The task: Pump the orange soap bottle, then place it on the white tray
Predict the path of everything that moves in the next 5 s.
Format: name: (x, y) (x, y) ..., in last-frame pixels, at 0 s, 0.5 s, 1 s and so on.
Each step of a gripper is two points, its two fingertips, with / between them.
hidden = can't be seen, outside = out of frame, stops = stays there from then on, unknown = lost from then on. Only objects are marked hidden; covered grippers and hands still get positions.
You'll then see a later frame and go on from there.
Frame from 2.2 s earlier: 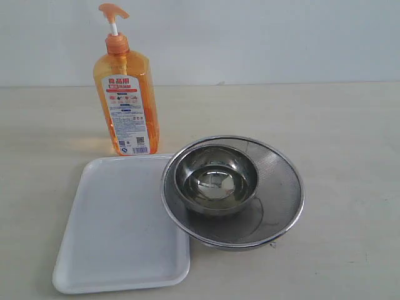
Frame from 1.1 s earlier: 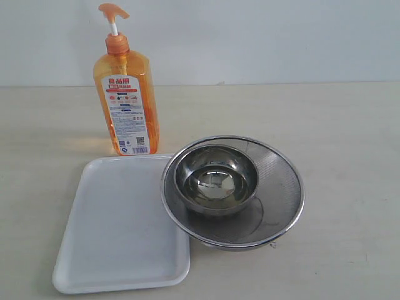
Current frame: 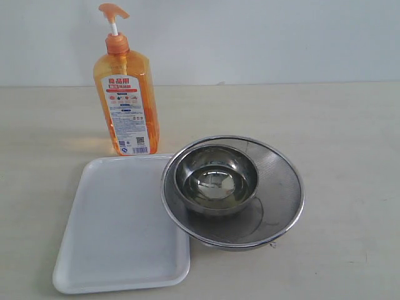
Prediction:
robot's right gripper: outside outside outside (250, 23)/(250, 23) (278, 56)/(278, 56) (255, 33)/(255, 33) (226, 49)/(226, 49) (162, 68)/(186, 48) (139, 77)/(154, 56) (134, 78)/(146, 58) (132, 76)/(146, 57)

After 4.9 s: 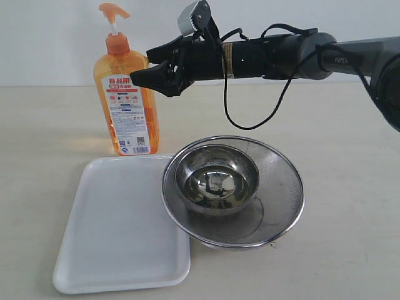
orange soap pump bottle: (126, 94) (126, 94) (126, 94) (123, 94) (117, 94) (112, 94) (112, 94) (112, 94) (112, 94) (110, 94) (108, 94)
robot's right gripper: (132, 76)/(146, 57) (132, 74)/(147, 55) (132, 73)/(147, 54) (130, 74)/(146, 55) (121, 76)/(139, 57) (104, 86)/(128, 61) (94, 105)/(124, 75) (94, 101)/(126, 73) (91, 102)/(123, 72) (93, 99)/(121, 74) (94, 97)/(116, 77)

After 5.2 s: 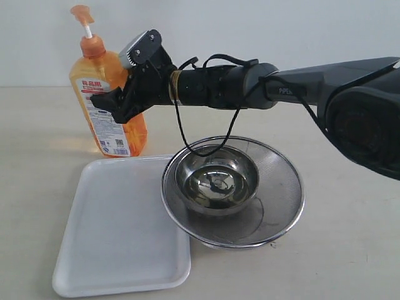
orange soap pump bottle: (107, 94) (108, 71) (133, 53) (210, 50) (330, 64) (371, 91) (367, 121) (351, 130) (341, 127) (341, 130) (339, 132)
robot's right gripper: (93, 96)/(114, 75) (79, 56)/(103, 35) (99, 34)/(130, 9) (178, 28)/outside (301, 44)/(355, 21) (365, 68)/outside (341, 112)/(392, 108) (332, 95)/(378, 93) (319, 111)/(362, 108) (311, 118)/(361, 116) (314, 108)/(367, 104)

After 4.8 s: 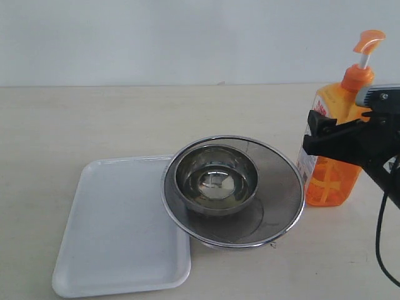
robot's right gripper: (312, 114)/(363, 111) (319, 106)/(374, 102) (335, 143)/(390, 142) (321, 172)/(373, 169) (322, 171)/(372, 175) (321, 173)/(372, 177) (321, 174)/(372, 176) (321, 178)/(372, 180) (322, 179)/(373, 181) stops

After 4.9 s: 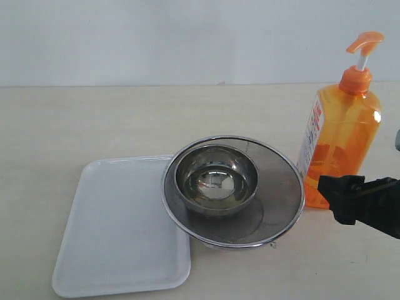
robot's left gripper: outside outside outside outside (66, 119)/(69, 119) (120, 125)/(123, 125) (146, 130)/(148, 130) (152, 157)/(164, 158) (183, 167)/(196, 167) (169, 176)/(183, 176) (170, 172)/(184, 172)

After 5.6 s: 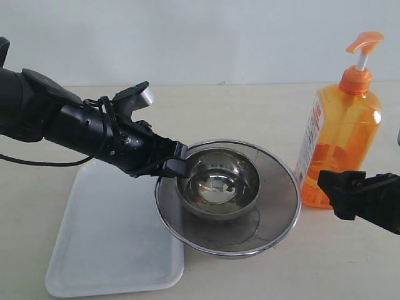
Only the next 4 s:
small steel bowl: (218, 183) (218, 183) (218, 183) (218, 183) (218, 184) (222, 185) (233, 188) stops
robot's left gripper: (176, 170)/(191, 170) (193, 160)/(208, 160) (172, 169)/(188, 172) (173, 170)/(189, 173) (175, 172)/(190, 174) (178, 174)/(194, 176) (191, 174)/(207, 176) (200, 168)/(217, 168) (191, 185)/(206, 190)

